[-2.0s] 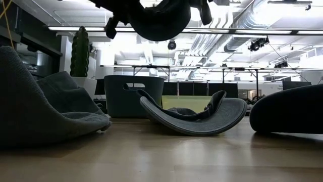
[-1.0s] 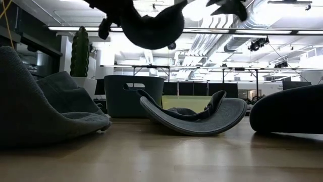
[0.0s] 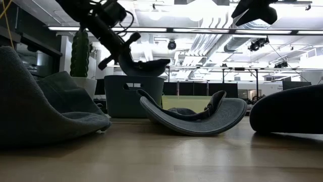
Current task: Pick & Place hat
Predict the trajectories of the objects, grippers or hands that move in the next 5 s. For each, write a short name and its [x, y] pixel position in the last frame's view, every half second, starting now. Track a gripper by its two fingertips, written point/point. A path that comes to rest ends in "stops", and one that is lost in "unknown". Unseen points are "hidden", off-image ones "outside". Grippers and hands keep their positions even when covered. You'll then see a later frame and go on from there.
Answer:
dark baseball cap: [142, 68] [139, 82] [137, 87] [136, 88] [136, 89] [135, 92] hidden hidden hidden hidden hidden
robot's left gripper: [136, 68]/[136, 68] [129, 77]/[129, 77] [131, 78]/[137, 75] [126, 77]/[139, 70] [126, 73]/[138, 65] [124, 60]/[136, 52] [135, 55]/[144, 44] [141, 45]/[152, 29] [140, 33]/[151, 12] [136, 36]/[145, 14] [136, 34]/[143, 11]
robot's right gripper: [232, 17]/[235, 25] [232, 19]/[236, 26] [232, 19]/[236, 26] [233, 18]/[236, 26] [233, 17]/[236, 25] [233, 17]/[236, 25] [235, 18]/[238, 26] [260, 27]/[262, 35] [298, 14]/[296, 27] outside outside

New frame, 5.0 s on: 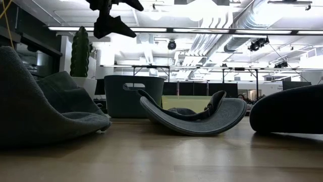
black baseball cap: [305, 110] [305, 110] [305, 110] [305, 111] [306, 112] [308, 105] [309, 92] [308, 72] [299, 58] [276, 39] [245, 13]
robot's left gripper: [136, 34]/[143, 11] [135, 33]/[142, 9] [135, 33]/[141, 8] [135, 33]/[141, 8] [135, 32]/[141, 8] [135, 33]/[141, 8] [135, 32]/[141, 7] [135, 31]/[142, 6] [135, 32]/[143, 7] [134, 32]/[144, 6] [149, 13]/outside
robot's right gripper: outside outside outside outside outside outside outside outside outside [290, 13]/[290, 14] [261, 2]/[260, 2]

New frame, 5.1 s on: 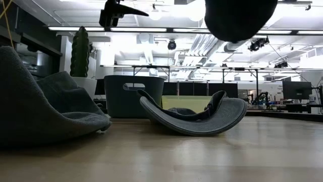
black baseball cap: [241, 9] [222, 9] [203, 12] [188, 17] [176, 25] [166, 29] [167, 31] [170, 30] [171, 29] [168, 30] [161, 34]
robot's left gripper: [149, 13]/outside [149, 14]/outside [149, 18]/outside [153, 18]/outside [146, 30]/[156, 6] [145, 42]/[158, 20] [153, 48]/[165, 27] [159, 36]/[159, 35] [159, 35]/[159, 34] [160, 37]/[160, 37] [153, 34]/[153, 34]
robot's right gripper: [258, 3]/[257, 3] [244, 15]/[243, 14] [226, 21]/[225, 20] [209, 22]/[208, 22] [199, 33]/[198, 32] [186, 28]/[185, 27] [190, 32]/[190, 31] [192, 33]/[192, 32] [196, 34]/[190, 29] [231, 27]/[221, 26] [258, 18]/[253, 25]

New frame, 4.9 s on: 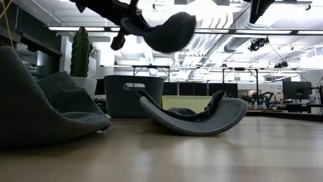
black baseball cap: [164, 33] [145, 41] [139, 64] [137, 81] [137, 82] [137, 82] [137, 82] [137, 82] [137, 83] stops
robot's left gripper: [156, 36]/[156, 36] [139, 41]/[139, 41] [132, 62]/[132, 62] [131, 78]/[131, 78] [128, 79]/[135, 76] [122, 75]/[133, 70] [112, 69]/[119, 67] [126, 59]/[127, 59] [118, 65]/[119, 65] [115, 57]/[121, 54] [131, 65]/[131, 65]
robot's right gripper: [259, 17]/[252, 25] [259, 34]/[259, 41] [261, 34]/[265, 44] [260, 34]/[264, 44] [259, 34]/[263, 44] [258, 32]/[262, 43] [257, 32]/[262, 43] [252, 33]/[257, 43] stops

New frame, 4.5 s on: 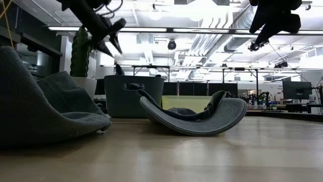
robot's left gripper: [115, 57]/[121, 54] [131, 65]/[131, 65] [124, 89]/[124, 89] [133, 79]/[133, 79] [148, 40]/[148, 40] [145, 21]/[145, 21] [116, 24]/[116, 24] [86, 24]/[86, 24] [64, 17]/[64, 17] [51, 1]/[51, 1] [49, 3]/[49, 3]
robot's right gripper: [251, 33]/[257, 43] [250, 33]/[255, 43] [250, 33]/[256, 43] [252, 32]/[258, 43] [253, 30]/[257, 41] [249, 26]/[251, 37] [240, 43]/[245, 60] [235, 65]/[245, 80] [223, 79]/[236, 93] [207, 83]/[227, 106] [196, 98]/[219, 123]

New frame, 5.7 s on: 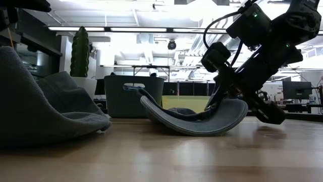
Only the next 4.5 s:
gray denim baseball cap: [193, 114] [190, 111] [186, 93] [194, 65] [203, 57] [202, 63] [197, 75] [190, 92] [190, 98] [190, 100]
robot's left gripper: [48, 4]/[48, 4] [48, 4]/[48, 4] [47, 5]/[47, 5] [47, 4]/[47, 4] [47, 4]/[47, 4] [52, 1]/[52, 1] outside stops
robot's right gripper: [205, 109]/[213, 118] [206, 111]/[208, 112] [201, 89]/[201, 90] [208, 52]/[209, 53] [217, 46]/[217, 47] [217, 54]/[217, 54] [205, 65]/[206, 66] [197, 83]/[197, 83] [198, 86]/[198, 87] [195, 85]/[197, 88]

